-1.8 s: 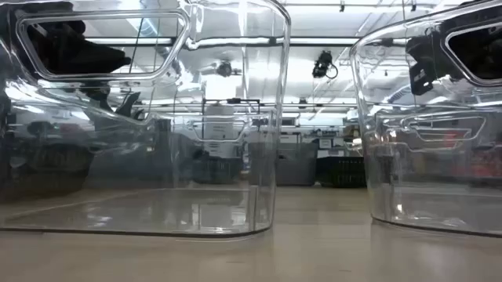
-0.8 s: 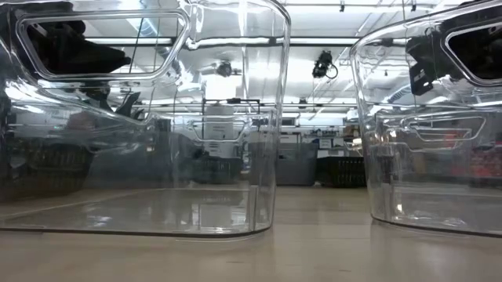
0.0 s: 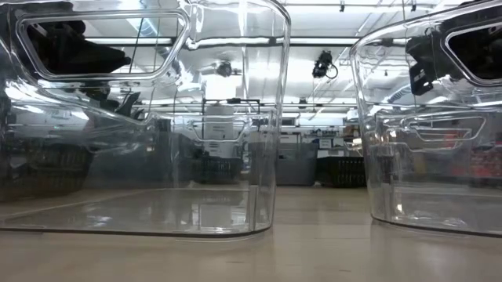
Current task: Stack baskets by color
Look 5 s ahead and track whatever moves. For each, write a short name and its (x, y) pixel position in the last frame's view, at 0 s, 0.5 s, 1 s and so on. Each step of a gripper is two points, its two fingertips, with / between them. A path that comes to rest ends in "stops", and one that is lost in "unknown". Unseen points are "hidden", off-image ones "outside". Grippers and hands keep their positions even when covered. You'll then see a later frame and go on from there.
robot's left gripper: (127, 61)/(123, 57) (127, 49)/(123, 44) (128, 43)/(124, 37) (155, 44)/(152, 37) (152, 65)/(146, 56) (81, 9)/outside outside outside outside outside (175, 34)/outside

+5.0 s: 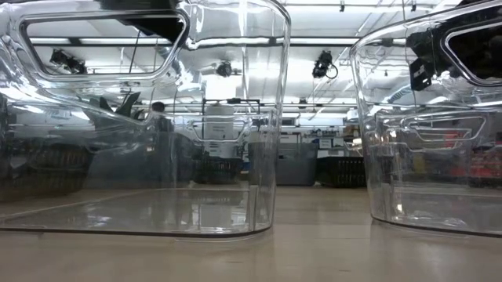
clear plastic basket: (137, 119) (137, 119) (137, 119) (140, 121) (149, 55) (224, 4) (396, 4) (433, 21) (441, 39) (431, 59) (407, 67)
clear plastic basket: (447, 122) (447, 122) (447, 122) (447, 122) (447, 122) (447, 122) (447, 122) (447, 122) (444, 123) (440, 123) (416, 122)
robot's left gripper: (175, 34)/outside (157, 55)/(92, 2) (153, 119)/(105, 104) (97, 124)/(88, 121) (72, 44)/(63, 41) outside outside outside outside outside (405, 3)/outside

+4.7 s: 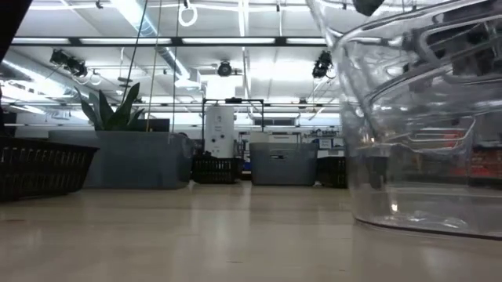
clear plastic basket: (428, 67) (394, 68) (360, 69) (329, 73) (310, 83) (302, 91) stops
clear plastic basket: (438, 124) (402, 120) (366, 116) (333, 115) (311, 124) (302, 127) stops
robot's left gripper: outside (354, 17)/(352, 12) (312, 44)/(309, 41) outside (272, 40)/(254, 25) outside outside (190, 57)/(184, 56) (217, 77)/(215, 77) (215, 73)/(210, 72) (212, 13)/(210, 7)
robot's right gripper: (408, 38)/(404, 41) (408, 38)/(404, 41) (408, 38)/(404, 41) (408, 38)/(404, 41) (408, 38)/(404, 41) (408, 38)/(404, 41) (408, 38)/(404, 41) (408, 38)/(404, 41) (408, 38)/(404, 41) (408, 37)/(404, 40) (382, 51)/(382, 54)

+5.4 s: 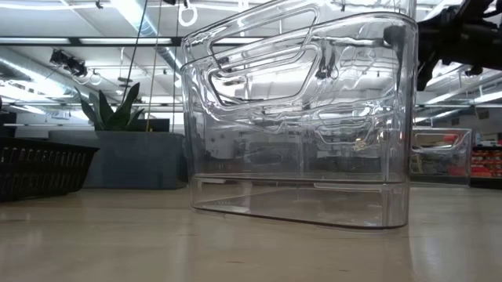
clear plastic basket: (428, 157) (428, 157) (428, 157) (428, 157) (428, 157) (428, 157) (428, 157) (438, 156) (432, 128) (403, 85) (363, 58)
robot's right gripper: (388, 31)/(386, 35) (376, 37)/(375, 39) (370, 59)/(370, 60) (385, 96)/(386, 98) (419, 109)/(418, 110) (427, 120)/(420, 119) (432, 145)/(424, 142) (432, 151)/(432, 151) (422, 125)/(422, 125) (380, 63)/(380, 63) outside

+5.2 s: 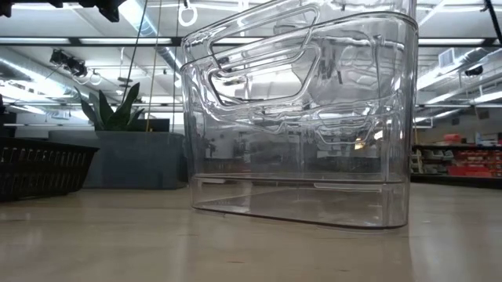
clear plastic basket: (302, 91) (302, 91) (302, 91) (302, 91) (302, 91) (302, 91) (313, 97) (332, 104) (336, 104) (341, 105) (345, 108)
clear plastic basket: (302, 127) (302, 127) (302, 127) (302, 127) (302, 127) (302, 127) (313, 130) (332, 134) (336, 134) (341, 135) (345, 136)
clear plastic basket: (345, 51) (331, 37) (329, 23) (318, 8) (314, 8) (318, 35) (321, 62) (336, 74) (353, 65) (355, 63) (351, 70)

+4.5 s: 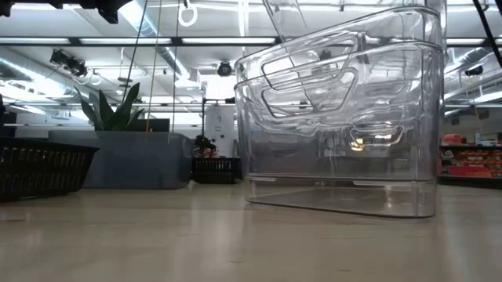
clear plastic basket: (341, 105) (345, 108) (349, 111) (351, 112) (351, 112) (351, 112) (351, 112) (354, 113) (349, 116) (355, 118) (355, 118)
clear plastic basket: (341, 135) (345, 136) (350, 137) (351, 138) (351, 138) (351, 138) (351, 138) (355, 139) (350, 140) (356, 142) (356, 142)
clear plastic basket: (355, 63) (351, 70) (348, 77) (347, 80) (347, 80) (347, 80) (347, 80) (351, 80) (345, 81) (353, 84) (353, 84)

